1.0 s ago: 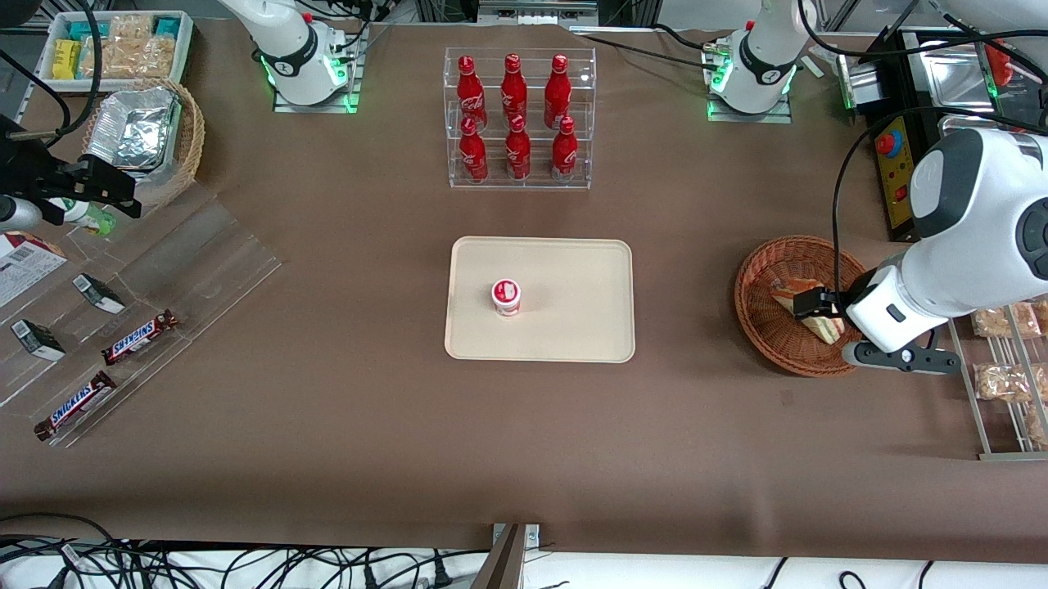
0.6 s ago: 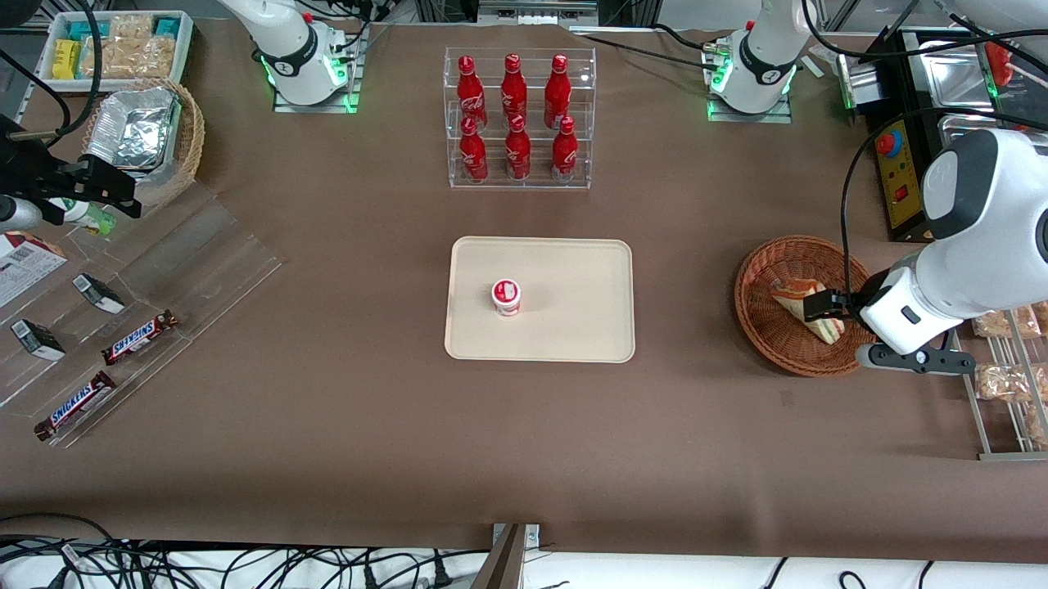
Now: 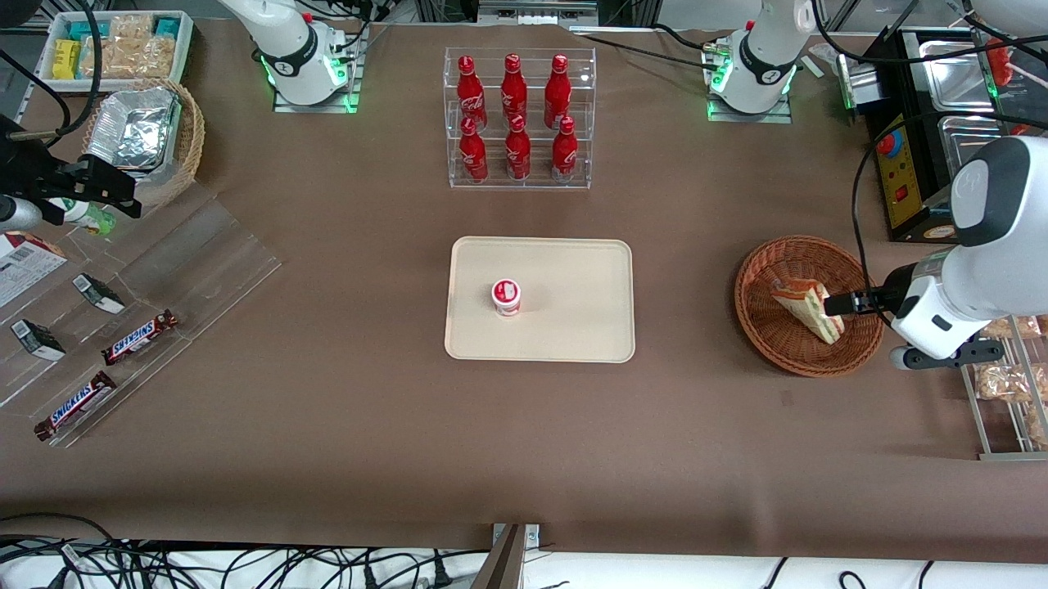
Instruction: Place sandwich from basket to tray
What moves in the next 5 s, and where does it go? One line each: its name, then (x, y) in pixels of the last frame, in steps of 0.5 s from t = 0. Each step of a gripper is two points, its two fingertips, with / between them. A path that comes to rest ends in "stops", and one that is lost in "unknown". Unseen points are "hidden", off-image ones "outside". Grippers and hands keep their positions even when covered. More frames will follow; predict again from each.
wedge sandwich: (811, 309) (811, 309) (811, 309) (811, 309) (811, 309) (811, 309) (811, 309) (811, 309) (796, 307) (758, 300) (681, 280)
gripper: (828, 309)/(882, 302) (809, 319)/(854, 296) (801, 324)/(837, 293) (800, 316)/(833, 285) (798, 314)/(831, 283) (793, 311)/(827, 282) (796, 309)/(824, 285) (800, 305)/(818, 291) (805, 301)/(819, 290) (796, 290)/(814, 281) (669, 254)/(689, 249)

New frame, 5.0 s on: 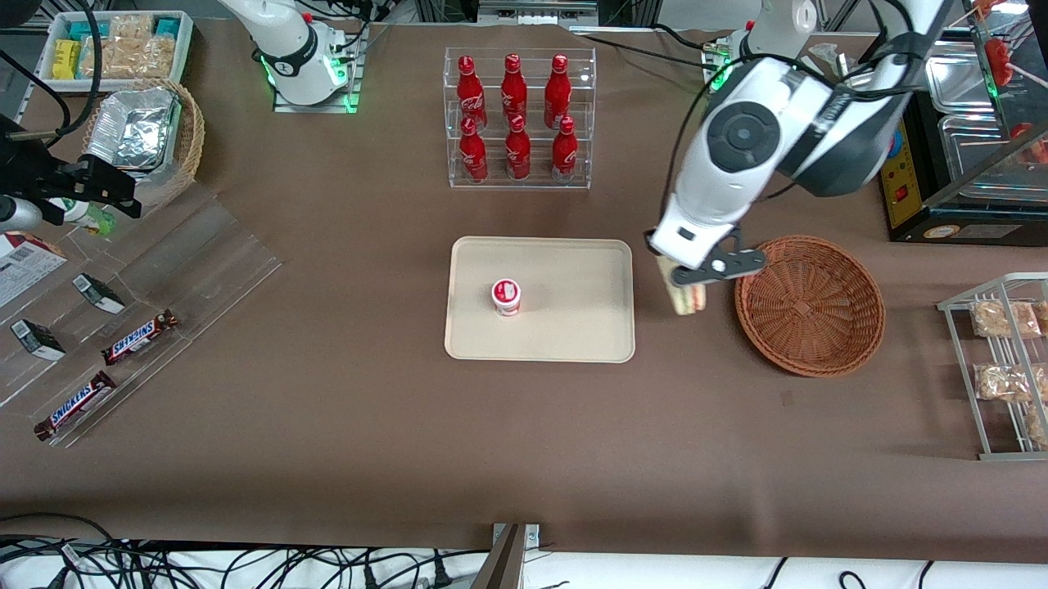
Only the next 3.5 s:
wedge sandwich: (681, 280) (600, 275) (579, 290) (583, 298) stops
gripper: (669, 254)/(689, 249) (582, 248)/(601, 248) (570, 270)/(587, 269) (575, 280)/(591, 279) (572, 281)/(593, 280) (561, 281)/(603, 280) (575, 287)/(625, 278) (627, 317)/(679, 300)

